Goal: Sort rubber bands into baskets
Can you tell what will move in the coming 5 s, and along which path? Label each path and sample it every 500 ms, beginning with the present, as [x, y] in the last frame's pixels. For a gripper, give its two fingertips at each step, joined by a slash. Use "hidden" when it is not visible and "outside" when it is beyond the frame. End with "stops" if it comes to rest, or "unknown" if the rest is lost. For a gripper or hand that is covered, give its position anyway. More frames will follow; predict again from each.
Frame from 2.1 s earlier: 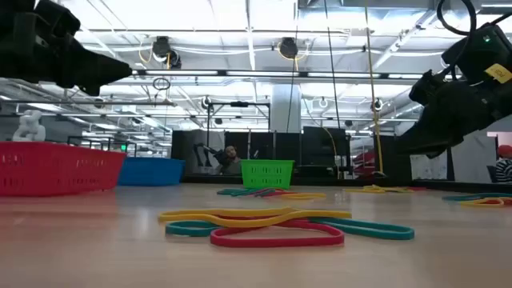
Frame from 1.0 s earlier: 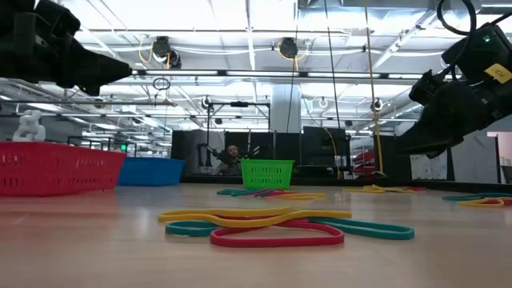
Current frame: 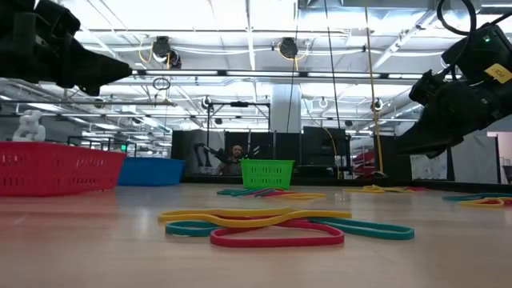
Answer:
robot's left gripper: [131, 74]/[126, 70] [130, 74]/[126, 70] [131, 74]/[127, 70] [135, 65]/[135, 59] [136, 24]/[133, 19] [164, 43]/[160, 39] [176, 49]/[171, 44] [177, 50]/[172, 47] [176, 52]/[171, 49] [169, 63]/[164, 60] [141, 59]/[134, 56]
robot's right gripper: [390, 150]/[387, 154] [390, 150]/[387, 154] [377, 126]/[376, 133] [367, 80]/[365, 89] [340, 50]/[339, 61] [392, 91]/[391, 102] [480, 99]/[476, 112] outside outside outside outside

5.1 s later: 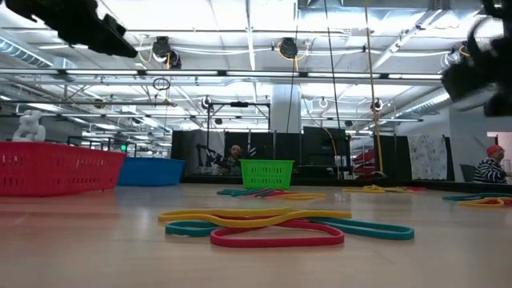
teal rubber band: hidden [419, 62] [333, 2] [240, 46] [156, 61] [69, 79] [68, 138] [77, 140] [100, 122] hidden [118, 146]
yellow rubber band: hidden [475, 172] [350, 201] stops
robot's left gripper: [135, 55]/[128, 51] [134, 40]/[129, 35] [134, 42]/[129, 37] [139, 48]/[136, 44] [133, 64]/[135, 65] [130, 69]/[134, 70] stops
robot's right gripper: outside [400, 50]/[400, 50] outside outside [161, 24]/[161, 24] [85, 50]/[85, 50] [77, 117]/[79, 118] [83, 115]/[98, 122] [105, 94]/[119, 100] [101, 93]/[114, 97] [155, 129]/[164, 131]

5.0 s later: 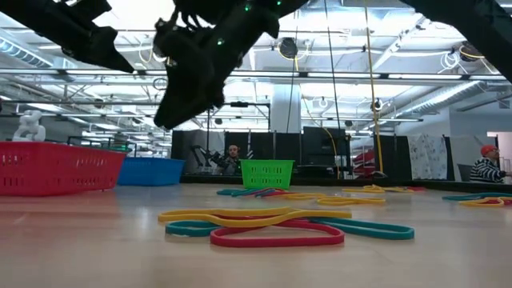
robot's left gripper: [131, 71]/[134, 72] [131, 71]/[134, 72] [131, 71]/[134, 72] [131, 71]/[134, 72] [133, 73]/[136, 73] [148, 70]/[145, 65] [157, 91]/[154, 89] stops
robot's right gripper: [155, 129]/[164, 131] [123, 176]/[133, 175] [110, 164]/[110, 164] [109, 144]/[109, 144] [188, 168]/[188, 168] [224, 155]/[224, 155] [240, 177]/[242, 176] [250, 187]/[255, 185] [253, 189]/[255, 188] [212, 119]/[212, 119] [228, 178]/[229, 177]

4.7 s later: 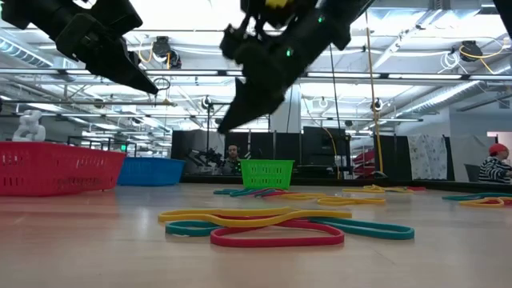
teal rubber band: [251, 192] [251, 192] [251, 192] [252, 190] [241, 120] [239, 176] [235, 194] stops
teal rubber band: [238, 191] [238, 191] [238, 191] [238, 189] [222, 113] [199, 168] [194, 190] stops
robot's right gripper: [218, 135]/[218, 135] [233, 181]/[236, 179] [250, 194]/[254, 191] [249, 184]/[249, 184] [222, 96]/[222, 96] [226, 118]/[227, 119] [205, 128]/[211, 131] [211, 197]/[218, 195] [214, 188]/[217, 188] [210, 152]/[210, 153] [232, 183]/[236, 184]

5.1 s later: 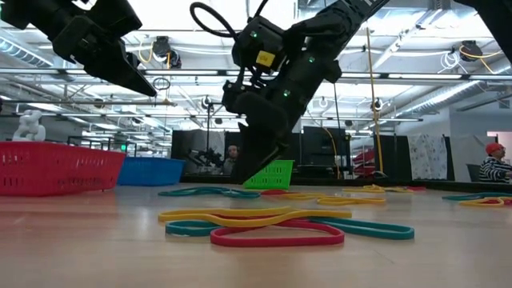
teal rubber band: [234, 194] [232, 193] [231, 169] [217, 123] [198, 82] [178, 40] [115, 80] [56, 134] hidden hidden hidden
teal rubber band: [194, 191] [194, 191] [202, 176] [218, 163] [226, 177] [235, 192] stops
robot's left gripper: [155, 95]/[151, 93] [154, 95]/[151, 94] [154, 95]/[151, 94] [154, 95]/[151, 94] [154, 95]/[151, 94] [150, 97]/[146, 96] [140, 74]/[143, 76] [130, 70]/[134, 71] [131, 71]/[135, 72] [133, 74]/[136, 75] [137, 78]/[140, 77]
robot's right gripper: [232, 183]/[236, 184] [229, 200]/[232, 200] [226, 163]/[226, 163] [220, 83]/[220, 83] [213, 80]/[213, 80] [180, 34]/[180, 34] [111, 47]/[111, 47] [60, 120]/[61, 120] [66, 127]/[78, 129] [151, 91]/[158, 92] [324, 45]/[322, 49]

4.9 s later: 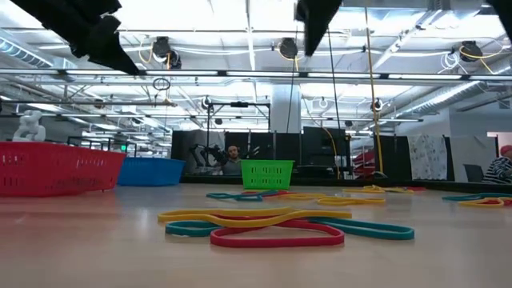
robot's left gripper: [136, 73]/[139, 73] [156, 70]/[158, 69] [166, 79]/[167, 80] [187, 68]/[188, 70] [182, 84]/[181, 82] [180, 84]/[179, 81] [179, 86]/[178, 84] [167, 80]/[166, 78] [152, 87]/[153, 86] [140, 90]/[143, 91] [129, 91]/[134, 93]
robot's right gripper: [311, 54]/[309, 57] [379, 88]/[384, 89] [401, 160]/[412, 161] [388, 168]/[399, 171] [397, 188]/[409, 188] [396, 193]/[400, 193] [374, 150]/[374, 150] [339, 72]/[339, 72] [299, 37]/[299, 37] [193, 33]/[193, 33] [92, 56]/[92, 56]

